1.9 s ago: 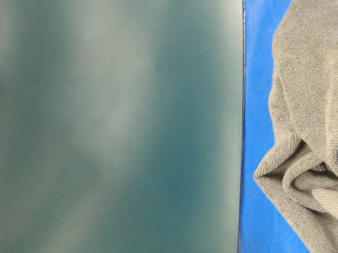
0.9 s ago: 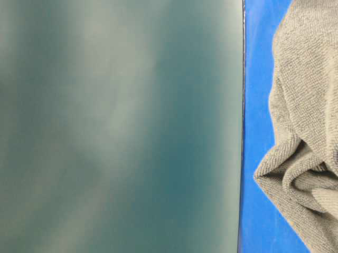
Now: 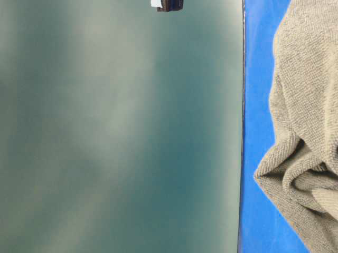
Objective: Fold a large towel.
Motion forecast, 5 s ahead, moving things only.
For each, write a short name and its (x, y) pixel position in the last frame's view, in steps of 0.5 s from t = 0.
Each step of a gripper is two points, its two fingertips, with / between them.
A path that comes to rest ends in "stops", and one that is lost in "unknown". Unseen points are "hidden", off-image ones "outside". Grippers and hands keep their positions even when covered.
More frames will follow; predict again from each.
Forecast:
large grey towel: (305, 121) (300, 125) (243, 127) (185, 129) (127, 131) (166, 126) (169, 126) (226, 124) (233, 123) (274, 124) (300, 121)
right gripper: outside outside outside outside outside outside outside (92, 8)/(93, 5) (108, 4)/(109, 2) outside outside

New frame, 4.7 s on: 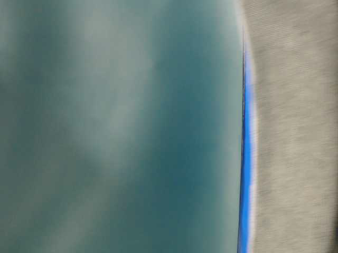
large grey towel: (296, 124) (303, 119) (310, 113) (314, 110) (314, 110) (314, 110) (287, 115) (253, 121) (218, 127) (200, 136) (177, 104)

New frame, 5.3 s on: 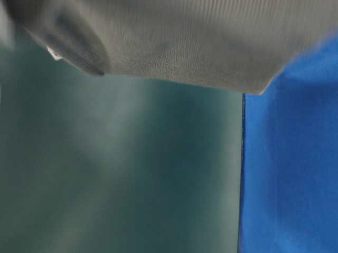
large grey towel: (177, 38) (189, 28) (201, 19) (223, 28) (259, 65) (289, 96) (295, 103) stops
right gripper: (101, 75)/(104, 73) outside outside outside outside (177, 122)/(180, 119) (159, 76)/(161, 73) (194, 34)/(197, 30) (247, 35)/(249, 31) (255, 42)/(257, 38) outside
left gripper: outside outside outside outside outside (318, 197)/(319, 210) (226, 217)/(233, 225) (195, 166)/(201, 170) (242, 153)/(245, 156) (254, 154)/(255, 159) (264, 168)/(266, 173)

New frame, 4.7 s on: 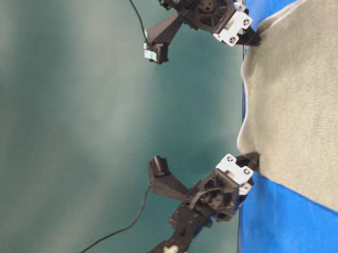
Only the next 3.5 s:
large grey towel: (295, 103) (294, 103) (294, 104) (300, 106) (312, 107) (316, 108) stops
left gripper: (258, 154)/(259, 160) (267, 176)/(271, 181) (276, 198)/(282, 203) outside outside outside outside outside

